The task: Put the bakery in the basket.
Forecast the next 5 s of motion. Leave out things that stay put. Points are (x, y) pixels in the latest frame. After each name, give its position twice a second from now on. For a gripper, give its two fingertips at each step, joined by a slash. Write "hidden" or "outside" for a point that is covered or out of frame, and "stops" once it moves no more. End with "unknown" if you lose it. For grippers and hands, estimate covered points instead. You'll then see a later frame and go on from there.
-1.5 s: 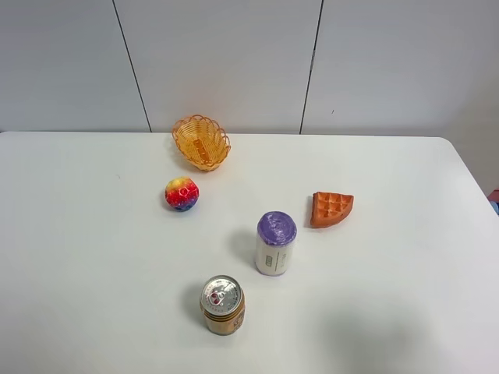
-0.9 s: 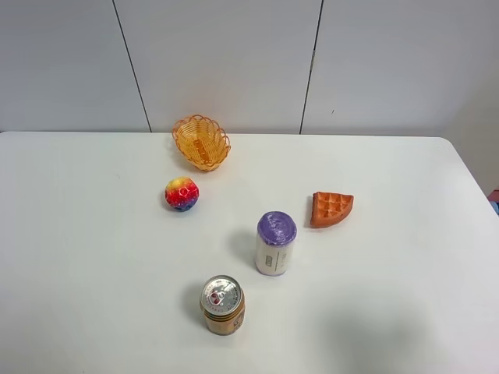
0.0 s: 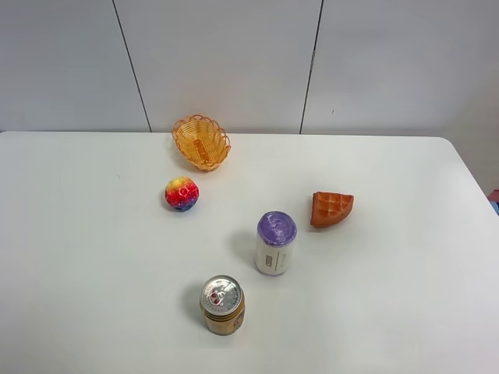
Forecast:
orange-brown waffle wedge: (331, 209) (331, 209) (331, 209) (331, 209) (331, 209) (331, 209) (331, 209) (333, 209) (336, 209) (315, 175) (224, 87)
black robot gripper: outside outside outside (326, 185)/(382, 187) (320, 201)/(375, 206) (314, 208)/(367, 212) (308, 210)/(358, 212) (314, 214)/(354, 215) (317, 218)/(354, 213) (302, 184)/(324, 169) (210, 97)/(220, 71)

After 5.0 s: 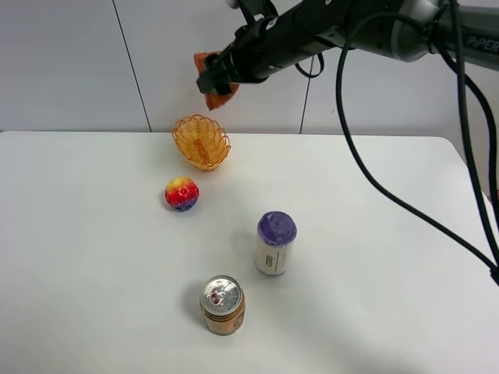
orange-brown waffle wedge: (216, 79) (204, 94) (192, 108) (187, 119) (191, 125) (197, 132) (203, 137) stops
black robot gripper: (202, 90)/(211, 62) (190, 107)/(197, 82) (178, 124)/(184, 101) (173, 136)/(178, 115) (177, 142)/(182, 121) (181, 145)/(184, 124) (186, 132)/(181, 108) (208, 110)/(211, 81) (301, 113)/(334, 89) (394, 116)/(457, 96) outside

